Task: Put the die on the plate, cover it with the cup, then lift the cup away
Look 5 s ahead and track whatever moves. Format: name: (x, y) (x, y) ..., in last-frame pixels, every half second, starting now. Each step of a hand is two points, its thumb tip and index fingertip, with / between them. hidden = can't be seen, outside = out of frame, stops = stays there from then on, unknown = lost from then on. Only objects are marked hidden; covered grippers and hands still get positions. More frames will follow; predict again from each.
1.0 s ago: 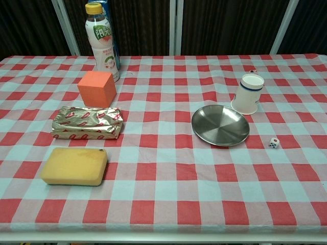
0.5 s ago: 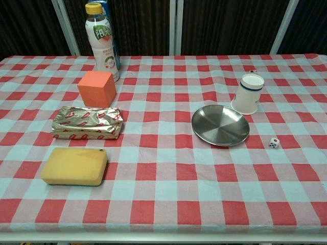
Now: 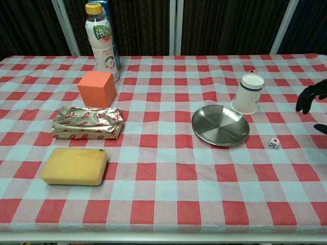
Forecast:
small white die: (274, 143) (274, 143) (272, 141) (238, 127) (222, 129) (220, 131) (220, 131) (220, 131) (220, 131) (220, 131) hidden
white paper cup with blue stripe: (247, 94) (247, 94) (247, 94) (247, 94) (247, 94) (247, 94) (247, 94) (247, 94) (246, 92) (232, 105) (222, 117)
silver and black robot hand: (314, 126)/(297, 110) (285, 145)/(270, 133) (277, 144)/(268, 136) (242, 130)/(234, 123) (228, 116)/(206, 92) (271, 86)/(257, 47) (272, 92)/(261, 55) (253, 95)/(246, 70) (246, 92)/(240, 77) (235, 106)/(224, 88) (225, 118)/(214, 100)

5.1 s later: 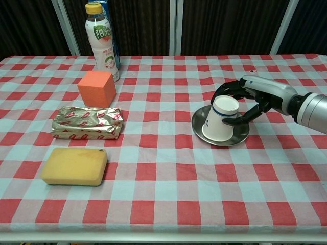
white paper cup with blue stripe: (220, 119) (217, 121) (215, 124) (216, 115) (217, 116) (218, 118) (217, 119) (217, 120) (217, 125) (227, 104) (240, 93)
round steel plate: (220, 126) (221, 128) (219, 129) (217, 131) (217, 134) (216, 135) (216, 136) (216, 136) (218, 134) (215, 139) (215, 139)
silver and black robot hand: (223, 120)/(212, 103) (220, 124)/(207, 106) (219, 126)/(205, 108) (219, 117)/(207, 100) (220, 118)/(208, 101) (222, 120)/(209, 103) (221, 122)/(207, 104) (220, 123)/(206, 105) (221, 128)/(206, 110) (230, 106)/(218, 89) (248, 88)/(235, 60)

